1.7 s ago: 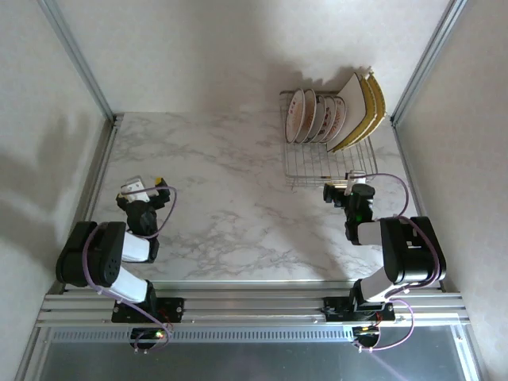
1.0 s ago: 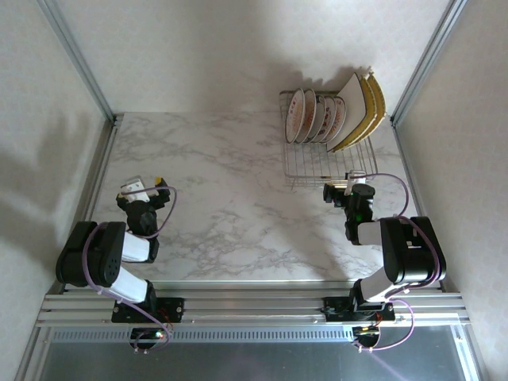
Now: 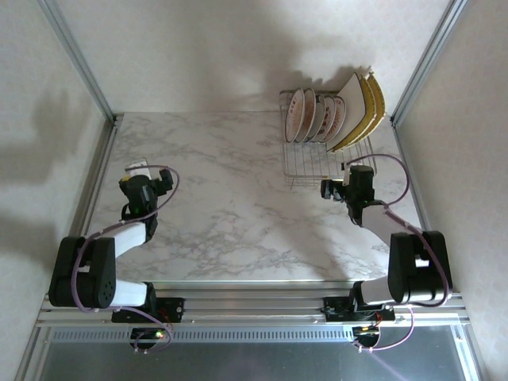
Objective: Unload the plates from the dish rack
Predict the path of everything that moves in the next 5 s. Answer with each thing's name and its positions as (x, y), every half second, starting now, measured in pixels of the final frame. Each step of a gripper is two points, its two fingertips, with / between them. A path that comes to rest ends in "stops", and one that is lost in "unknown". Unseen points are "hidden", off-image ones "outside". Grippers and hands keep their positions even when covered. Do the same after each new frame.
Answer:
white plate with orange sunburst: (295, 116) (295, 116) (295, 116) (295, 116) (295, 116) (295, 116) (294, 116) (295, 106) (280, 114) (255, 136) (236, 149)
robot's left gripper: (133, 176)/(161, 169) (136, 172)/(164, 164) (143, 149)/(172, 143) (153, 155)/(181, 151) (153, 155)/(181, 151) (154, 156)/(182, 153) (154, 158)/(182, 155) (155, 160)/(182, 158) (155, 162)/(182, 159) (166, 159)/(192, 155) (194, 153)/(208, 148)
robot's right gripper: (327, 184)/(354, 185) (332, 186)/(361, 189) (316, 127)/(345, 129) (284, 110)/(305, 109) (291, 108)/(306, 107) (300, 107)/(305, 107) (303, 107)/(305, 107) (306, 100)/(308, 100) (305, 88)/(307, 88) (271, 139)/(273, 140) (258, 139)/(259, 140)

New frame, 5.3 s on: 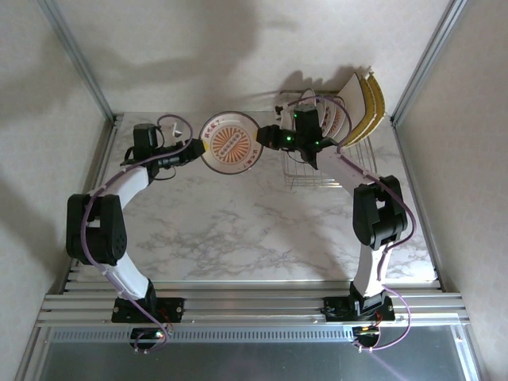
white plate with orange sunburst: (231, 143) (230, 144) (214, 140) (196, 135) (160, 136) (148, 141) stops
robot's left gripper: (201, 151)/(208, 147) (205, 150)/(206, 149) (203, 154)/(204, 153) (185, 149)/(186, 148) (145, 153)/(145, 152) (137, 157)/(137, 157) (138, 160)/(139, 159) (137, 160)/(138, 157) (132, 167)/(137, 159) (115, 167)/(136, 151) (152, 152)/(180, 150)
robot's right gripper: (254, 136)/(255, 137) (252, 138)/(253, 138) (240, 130)/(255, 136) (256, 126)/(279, 129) (314, 139)/(344, 139) (327, 158)/(357, 158) (325, 154)/(355, 154) (325, 151)/(355, 152) (323, 148)/(353, 149) (322, 142)/(352, 143) (309, 126)/(339, 125)

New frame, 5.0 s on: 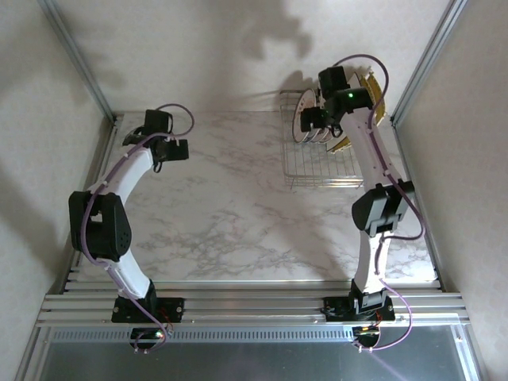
white plate with orange sunburst: (304, 116) (304, 116) (304, 116) (304, 115) (307, 111) (307, 109) (297, 118) (275, 134) (268, 131) (257, 129) (244, 129)
robot's left gripper: (152, 152)/(180, 151) (156, 158)/(185, 158) (158, 158)/(186, 158) (159, 158)/(187, 158) (160, 158)/(188, 158) (160, 161)/(188, 160) (163, 162)/(190, 162) (166, 160)/(193, 159) (185, 149)/(206, 143) (208, 140)/(217, 133) (214, 142)/(221, 136)
robot's right gripper: (309, 126)/(338, 124) (301, 114)/(325, 112) (304, 111)/(317, 110) (313, 108)/(314, 108) (313, 108)/(315, 108) (319, 92)/(321, 92) (314, 105)/(316, 105) (294, 136)/(296, 137) (288, 130)/(289, 131) (272, 135)/(273, 135) (263, 129)/(264, 130)

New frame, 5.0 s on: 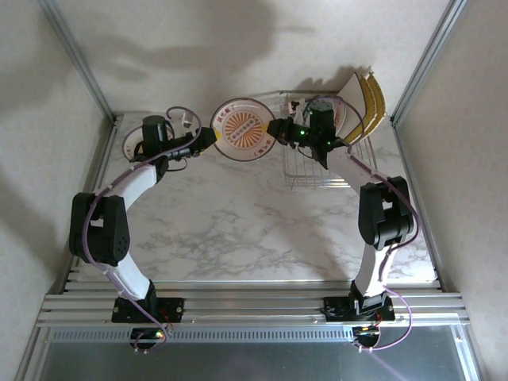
white plate with orange sunburst: (244, 129) (240, 133) (240, 133) (228, 133) (185, 126) (155, 130) (144, 136) (144, 140) (146, 141) stops
robot's left gripper: (214, 142)/(221, 136) (219, 140)/(220, 139) (219, 140)/(220, 139) (208, 142)/(208, 141) (169, 139)/(169, 138) (143, 149)/(143, 148) (138, 157)/(138, 156) (137, 155)/(138, 154) (137, 157)/(138, 156) (135, 160)/(139, 152) (132, 163)/(147, 150)
robot's right gripper: (263, 129)/(264, 130) (259, 132)/(260, 133) (251, 122)/(263, 131) (281, 117)/(302, 124) (325, 137)/(355, 136) (328, 148)/(358, 146) (329, 150)/(358, 148) (328, 151)/(357, 149) stops

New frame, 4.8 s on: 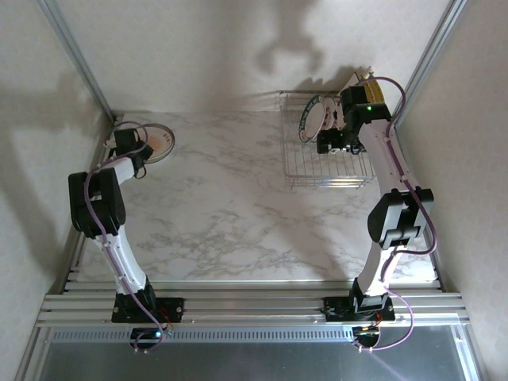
white plate with green lettered rim: (313, 119) (313, 119) (313, 119) (313, 119) (313, 119) (313, 119) (313, 119) (316, 113) (321, 103) (287, 144) (269, 149)
robot's left gripper: (135, 160)/(145, 150) (128, 165)/(146, 153) (149, 143)/(177, 138) (159, 151)/(187, 150) (163, 153)/(191, 152) (163, 152)/(192, 153) (165, 154)/(193, 155) (165, 160)/(193, 160) (166, 163)/(193, 164) (169, 164)/(196, 164) (180, 160)/(204, 157)
robot's right gripper: (325, 150)/(354, 149) (324, 151)/(353, 150) (317, 138)/(344, 138) (308, 116)/(326, 114) (311, 113)/(327, 112) (317, 110)/(326, 110) (322, 109)/(323, 109) (322, 106)/(323, 106) (334, 93)/(336, 93) (306, 143)/(307, 143) (288, 145)/(289, 146)

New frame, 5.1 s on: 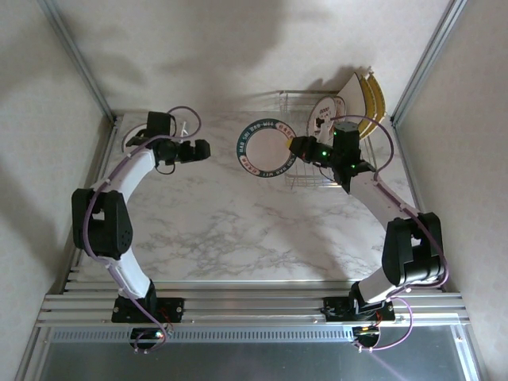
white plate with green lettered rim: (267, 148) (260, 143) (252, 143) (246, 142) (247, 140) (225, 141) (156, 133) (147, 142) stops
robot's left gripper: (185, 157)/(208, 152) (214, 153)/(224, 145) (224, 153)/(231, 147) (230, 149)/(231, 149) (230, 147)/(231, 146) (210, 150)/(210, 149) (149, 148)/(149, 147) (139, 156)/(140, 155) (140, 156)/(140, 156) (141, 153)/(141, 152) (141, 152)/(143, 146)
robot's right gripper: (287, 144)/(288, 145) (280, 138)/(280, 138) (269, 137)/(269, 137) (265, 138)/(266, 139) (259, 130)/(272, 140) (284, 133)/(308, 140) (327, 151)/(357, 156) (331, 160)/(362, 162) stops

